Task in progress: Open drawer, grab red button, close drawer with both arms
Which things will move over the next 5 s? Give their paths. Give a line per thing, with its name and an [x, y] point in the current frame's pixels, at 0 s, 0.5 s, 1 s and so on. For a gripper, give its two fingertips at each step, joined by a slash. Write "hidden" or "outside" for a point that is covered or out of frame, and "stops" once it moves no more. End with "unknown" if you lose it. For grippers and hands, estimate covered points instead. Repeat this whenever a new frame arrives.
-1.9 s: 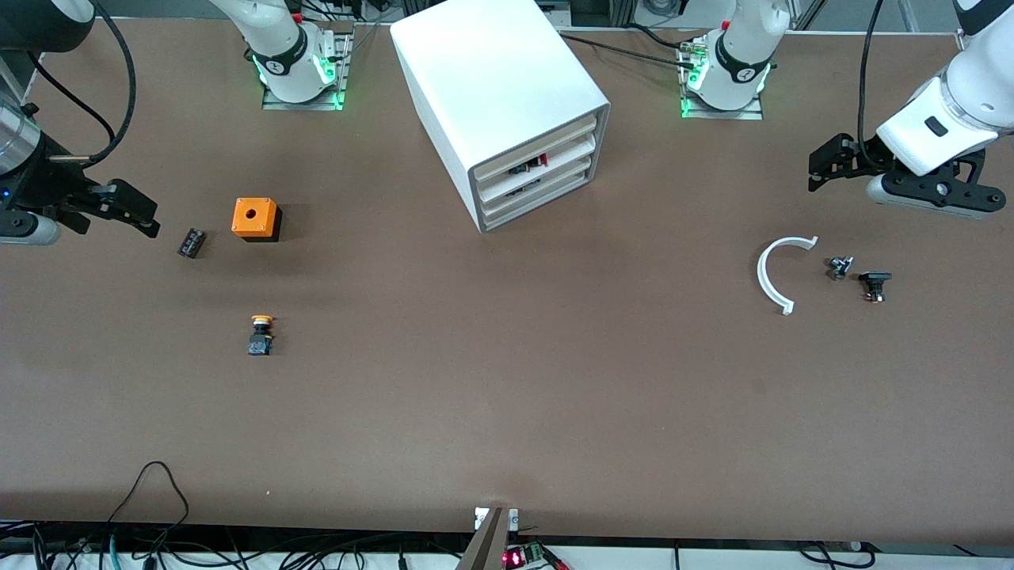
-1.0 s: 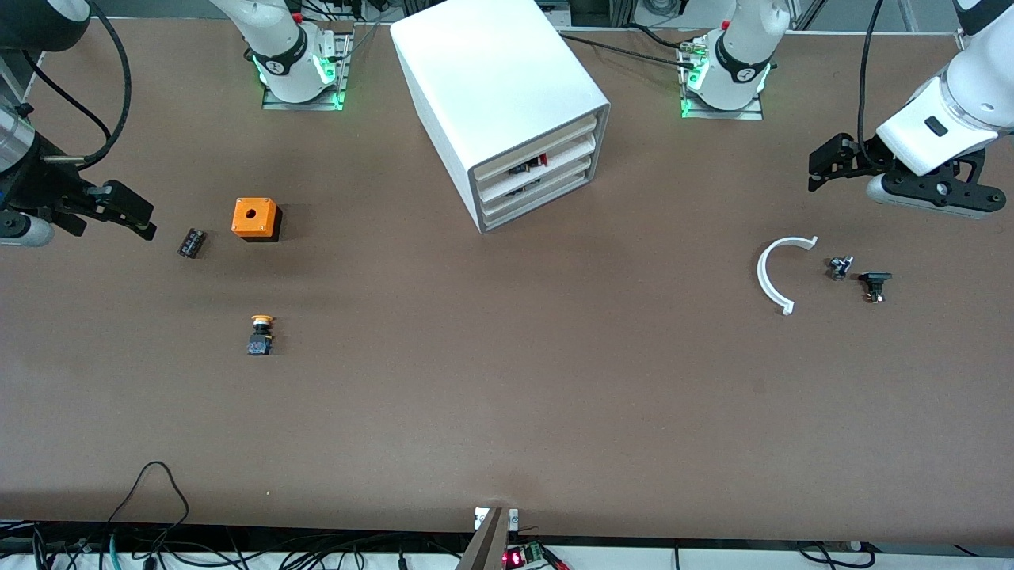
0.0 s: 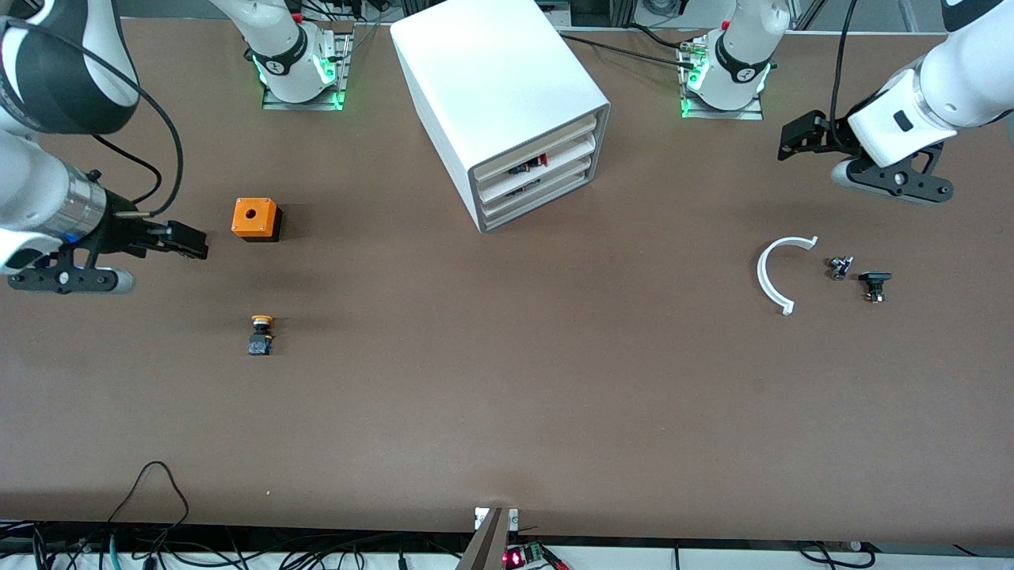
white drawer: [512, 124] [512, 124] [512, 124] [512, 124] [512, 124] [512, 124] [512, 124] [513, 127] [529, 153] [551, 189] [556, 198]
red push button: [528, 163] [528, 163] [528, 163] [528, 163] [528, 163] [528, 163] [528, 163] [529, 166] [545, 192] [568, 228] [575, 239]
robot's left gripper: [781, 155]/[837, 169] [737, 121]/[783, 144] [667, 173]/[689, 204] [618, 183]/[634, 214] [587, 166]/[598, 198] [559, 149]/[565, 173] [556, 155]/[558, 164] [556, 159]/[557, 162] [575, 190]/[576, 193] [602, 230]/[603, 234] [602, 232]/[603, 237]
robot's right gripper: [146, 252]/[202, 254] [174, 268]/[226, 275] [227, 271]/[278, 282] [236, 275]/[286, 286] [279, 271]/[327, 290] [325, 276]/[369, 301] [376, 276]/[418, 306] [417, 269]/[454, 305] [463, 261]/[495, 299] [510, 248]/[537, 287] [541, 231]/[564, 271]

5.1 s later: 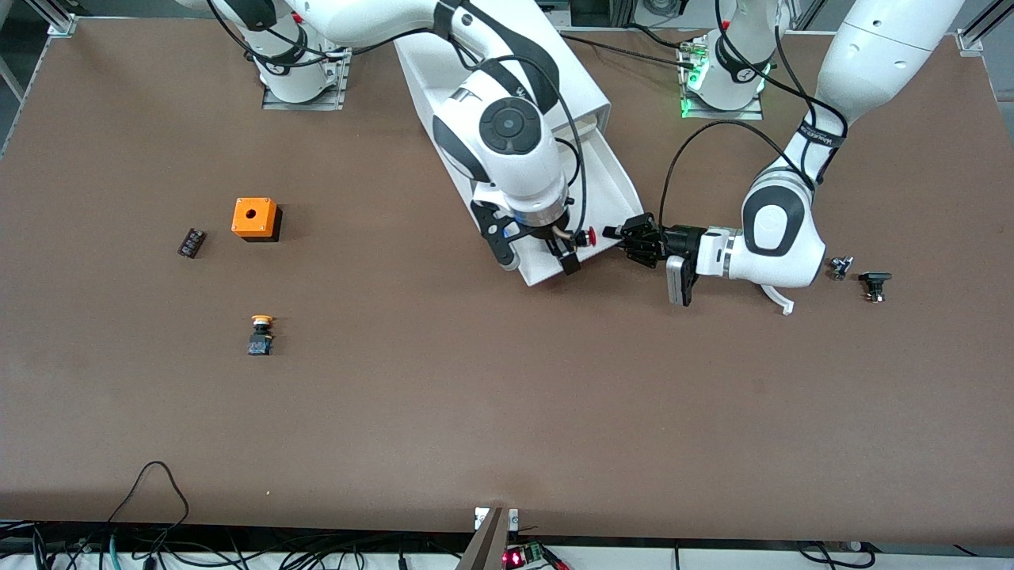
white drawer: [556, 198] [556, 198] [556, 198] [556, 198] [556, 198] [556, 198] [556, 198] [556, 198] [556, 198] [546, 182] [524, 144]
red push button: [575, 239] [575, 239] [576, 240] [577, 242] [550, 254] [493, 283] [408, 317] [353, 334] [309, 347] [301, 348] [301, 342]
robot's left gripper: [603, 233]/[605, 240] [618, 232]/[628, 258] [652, 226]/[672, 253] [688, 232]/[724, 254] [701, 239]/[743, 259] [723, 250]/[771, 270] [700, 274]/[752, 282] [632, 298]/[679, 289] [593, 286]/[635, 271] [564, 257]/[605, 242] [542, 221]/[583, 209]
robot's right gripper: [546, 227]/[568, 267] [555, 222]/[576, 260] [558, 232]/[571, 256] [560, 239]/[568, 256] [538, 254]/[550, 270] [473, 290]/[491, 303] [382, 336]/[402, 344] [338, 350]/[359, 351] [295, 364]/[314, 362] [289, 362]/[307, 360] [289, 354]/[307, 352]

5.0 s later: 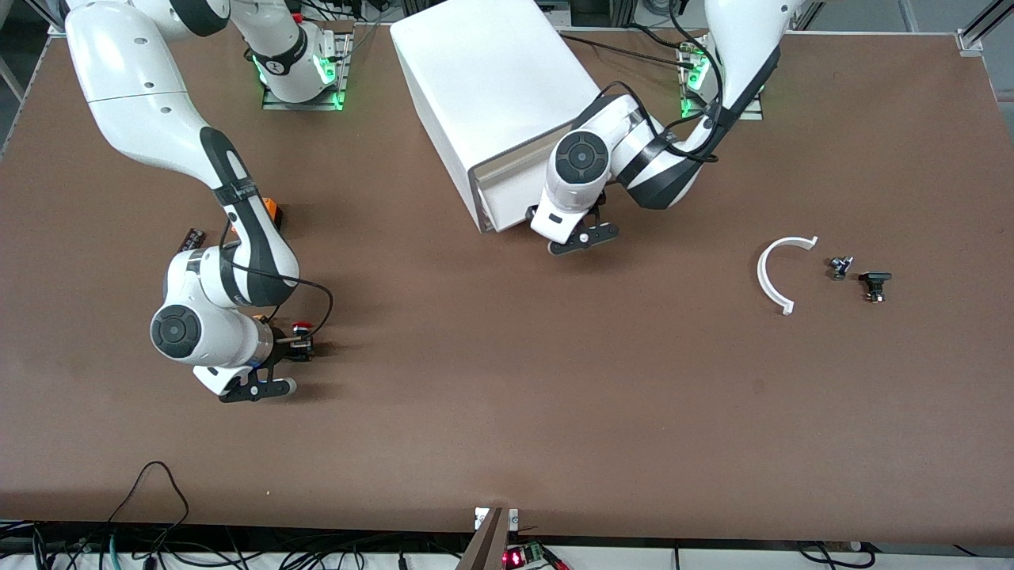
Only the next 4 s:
white drawer: [523, 142] [519, 136] [515, 129] stops
robot's left gripper: [541, 220]/[582, 207] [529, 203]/[569, 191] [521, 190]/[561, 178] [521, 190]/[561, 177] [556, 211]/[600, 201] [639, 232]/[690, 232] [711, 238]/[769, 253] [817, 229]/[878, 250] [830, 206]/[893, 217]
robot's right gripper: [289, 354]/[307, 352] [285, 356]/[308, 353] [255, 362]/[298, 357] [215, 338]/[262, 338] [182, 302]/[233, 304] [145, 264]/[202, 266] [104, 234]/[166, 237] [87, 211]/[152, 214] [82, 196]/[147, 200]

